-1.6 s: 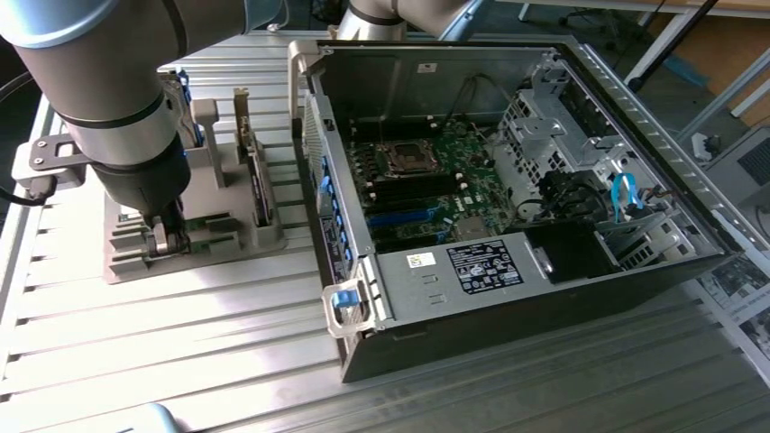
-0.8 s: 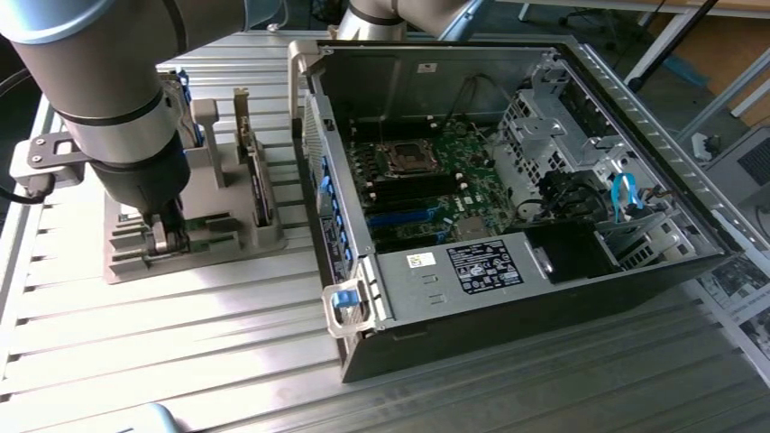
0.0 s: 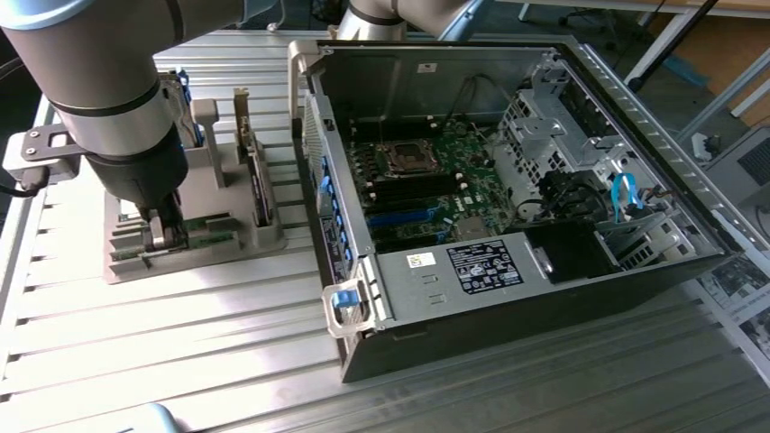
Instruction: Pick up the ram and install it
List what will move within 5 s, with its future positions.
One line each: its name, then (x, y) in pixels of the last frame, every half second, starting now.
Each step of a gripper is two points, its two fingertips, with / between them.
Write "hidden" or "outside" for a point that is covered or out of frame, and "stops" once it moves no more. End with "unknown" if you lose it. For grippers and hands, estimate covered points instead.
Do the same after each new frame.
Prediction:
green RAM stick: (171, 247) (170, 244) (168, 242) (167, 239) (166, 236) (164, 233) (164, 231) (163, 230) stops
gripper: (178, 244)/(178, 246) (177, 242)/(177, 244) (176, 239)/(176, 242) (174, 236)/(175, 238) (173, 233)/(173, 235) (172, 230)/(172, 232) (171, 228)/(171, 230) (170, 226)/(170, 228) stops

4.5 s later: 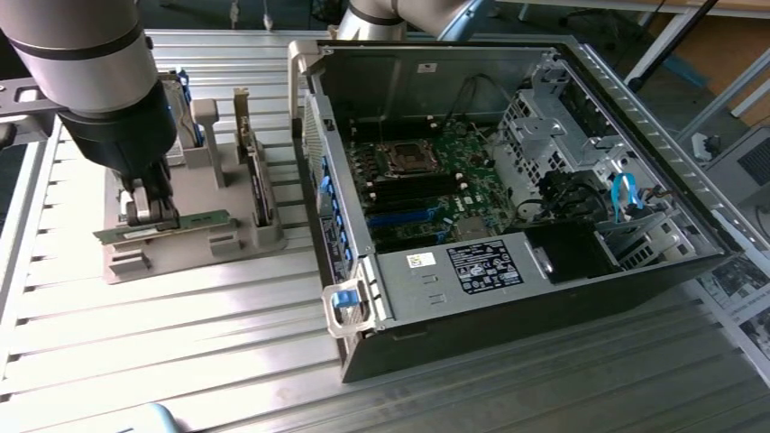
green RAM stick: (161, 227) (160, 225) (158, 222) (157, 220) (155, 218) (154, 216) (153, 214) (152, 212) (151, 209) (149, 206) (147, 203)
gripper: (169, 223)/(169, 225) (168, 221)/(168, 223) (166, 218)/(167, 220) (165, 216)/(165, 218) (164, 214)/(165, 216) (164, 211)/(164, 214) (163, 209)/(163, 212) (162, 207)/(162, 209) (160, 204)/(161, 206) (159, 201)/(159, 203) (158, 198)/(158, 200)

